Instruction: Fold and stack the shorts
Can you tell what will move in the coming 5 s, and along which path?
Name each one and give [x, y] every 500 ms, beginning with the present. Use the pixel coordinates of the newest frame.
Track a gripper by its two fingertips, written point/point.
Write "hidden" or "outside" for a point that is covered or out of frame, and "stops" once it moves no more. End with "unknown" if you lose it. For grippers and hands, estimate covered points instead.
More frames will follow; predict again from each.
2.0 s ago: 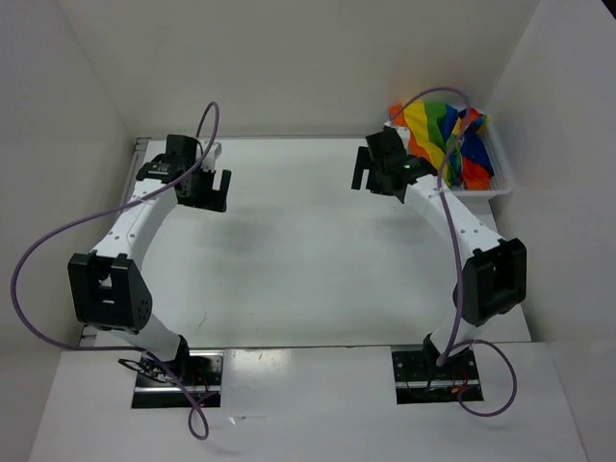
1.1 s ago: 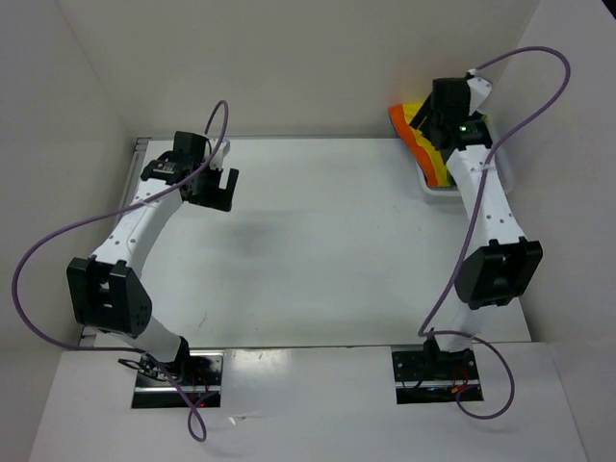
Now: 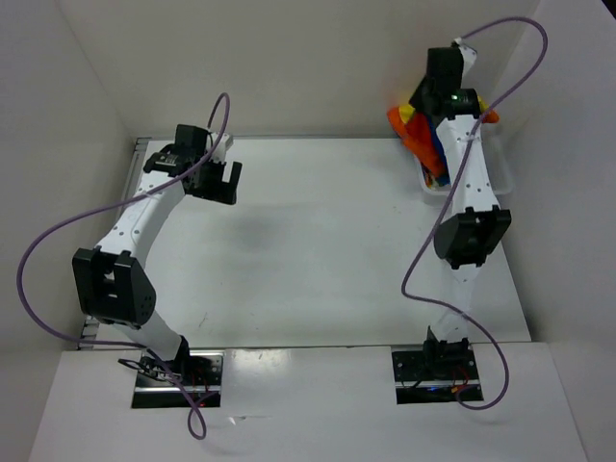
rainbow striped shorts: [439, 132] [356, 101] [353, 207] [352, 241] [352, 241] [352, 241] [354, 240] [344, 228] [298, 184] [249, 158] [223, 192]
robot's left gripper: [206, 194]/[236, 201] [193, 185]/[223, 189] [163, 165]/[195, 165] [209, 211]/[233, 214] [265, 276]/[281, 288] [276, 274]/[292, 289] [275, 272]/[292, 285] [285, 265]/[285, 265] [239, 145]/[239, 145] [202, 138]/[202, 138] [183, 205]/[204, 208]
robot's right gripper: [420, 101]/[420, 101] outside [346, 89]/[363, 100] [351, 196]/[363, 200] [352, 271]/[368, 278] [354, 263]/[365, 270] [356, 265]/[367, 272] [360, 253]/[360, 253] [343, 129]/[343, 129] [374, 128]/[374, 128] [310, 237]/[328, 243]

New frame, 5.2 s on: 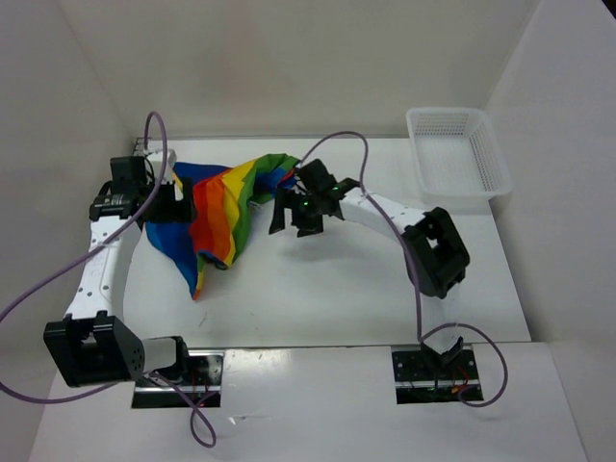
rainbow striped shorts: [211, 209] [212, 209] [236, 203] [272, 206] [310, 211] [321, 213] [321, 213] [321, 213] [316, 182] [311, 150] [299, 141]
robot's left gripper: [166, 213]/[197, 214] [197, 249]/[215, 250] [209, 223]/[209, 223] [223, 231]/[246, 234] [216, 237]/[239, 239] [217, 216]/[229, 216] [227, 217]/[227, 217] [224, 214]/[224, 214] [219, 211]/[219, 211] [206, 137]/[206, 137] [126, 45]/[126, 45]
robot's right gripper: [270, 233]/[296, 235] [238, 222]/[245, 222] [268, 197]/[268, 197] [338, 186]/[361, 190] [370, 232]/[377, 235] [354, 254]/[377, 266] [350, 266]/[365, 276] [342, 267]/[358, 278] [353, 269]/[353, 269] [375, 127]/[375, 127] [399, 113]/[399, 113]

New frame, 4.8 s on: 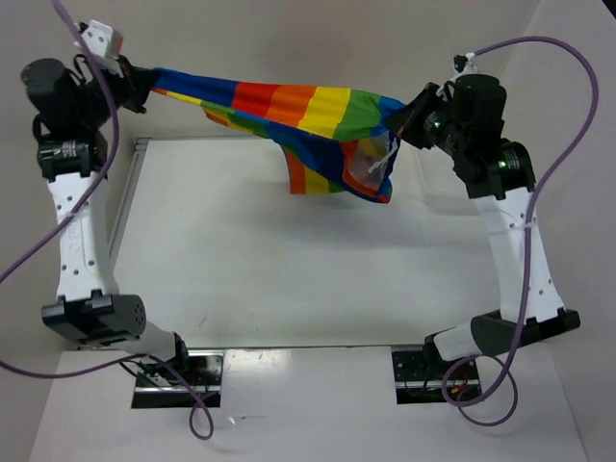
rainbow striped shorts: [308, 130] [286, 157] [254, 226] [238, 237] [238, 237] [238, 237] [239, 237] [249, 238] [260, 244] stops
robot's left gripper: [157, 72]/[157, 72] [101, 29]/[101, 29] [163, 104]/[163, 104] [180, 129]/[180, 129] [182, 132]/[182, 132] [182, 133]/[182, 133] [181, 134]/[181, 134] [181, 134]/[181, 134] [183, 139]/[183, 139] [188, 141]/[188, 141] [189, 139]/[189, 139]
robot's right gripper: [388, 119]/[388, 119] [421, 121]/[421, 121] [360, 171]/[369, 178] [326, 197]/[334, 200] [280, 205]/[296, 208] [267, 209]/[282, 210] [280, 220]/[281, 220] [302, 207]/[302, 207] [328, 232]/[339, 234] [317, 187]/[339, 192] [320, 190]/[342, 194]

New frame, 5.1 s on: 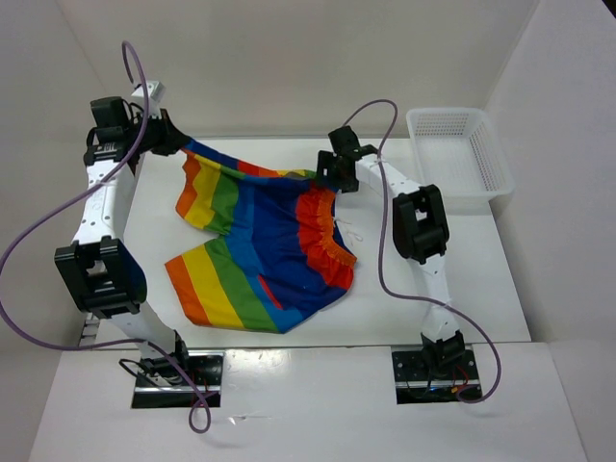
rainbow striped shorts: [262, 244] [261, 241] [264, 183] [270, 130] [296, 107] [269, 155] [258, 178] [268, 182] [271, 192] [264, 196] [269, 208]
robot's left gripper: [189, 139]/[189, 139] [191, 140]/[191, 140] [180, 122]/[180, 122] [144, 32]/[144, 32] outside [110, 15]/[110, 15] [182, 70]/[182, 70] [190, 88]/[190, 88] [197, 103]/[197, 103] [210, 98]/[210, 98] [207, 118]/[207, 118]
robot's right gripper: [319, 188]/[342, 191] [326, 181]/[326, 181] [336, 134]/[336, 134] [357, 66]/[357, 66] [423, 54]/[423, 54] [386, 117]/[386, 117] [350, 146]/[350, 146] [343, 128]/[343, 128] [350, 160]/[350, 160] [353, 172]/[353, 172] [354, 176]/[354, 176]

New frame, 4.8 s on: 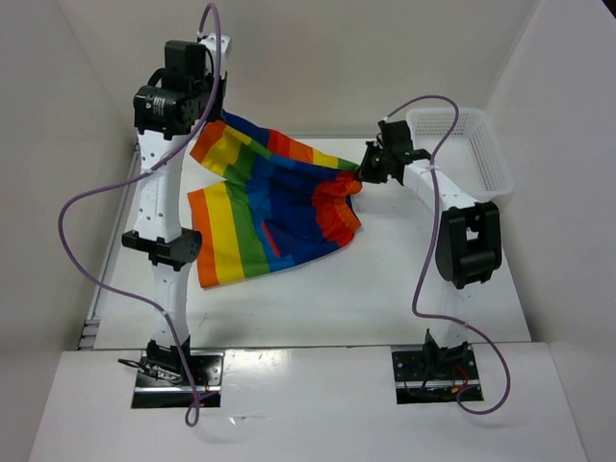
rainbow striped shorts: [269, 202] [269, 216] [269, 225] [273, 236] stops
robot's left gripper: [217, 107]/[217, 107] [195, 164]/[195, 164] [192, 183]/[192, 183] [182, 245]/[213, 253] [195, 238]/[213, 241] [210, 298]/[227, 299] [210, 299]/[226, 299] [210, 299]/[223, 299] [215, 290]/[215, 290] [210, 258]/[210, 258] [208, 257]/[208, 257]
robot's right gripper: [355, 178]/[355, 178] [353, 176]/[353, 176] [354, 182]/[354, 182] [354, 218]/[381, 226] [364, 211]/[379, 215] [361, 208]/[375, 216] [360, 210]/[375, 217] [358, 210]/[373, 218] [352, 213]/[372, 223] [362, 227]/[373, 244] [358, 213]/[364, 234]

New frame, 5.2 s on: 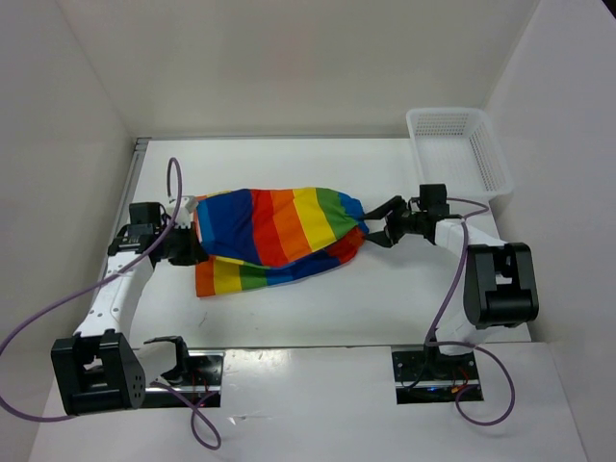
rainbow striped shorts: [273, 238] [273, 238] [273, 238] [273, 238] [282, 240] [290, 242] [289, 242] [291, 239] [289, 233] [275, 232] [273, 231]
robot's left gripper: [208, 257]/[208, 257] [195, 240]/[195, 240] [185, 275]/[207, 271] [192, 226]/[197, 226] [220, 263]/[224, 263] [224, 231]/[228, 231] [239, 239]/[243, 240] [238, 250]/[242, 251] [243, 247]/[246, 248] [257, 227]/[260, 228] [283, 223]/[285, 224]
robot's right gripper: [358, 218]/[362, 235] [363, 211]/[363, 211] [355, 240]/[372, 257] [362, 211]/[362, 211] [342, 252]/[342, 252] [337, 207]/[366, 215] [354, 224]/[380, 232] [362, 239]/[363, 239] [362, 202]/[362, 202] [336, 201]/[336, 201] [333, 200]/[333, 200]

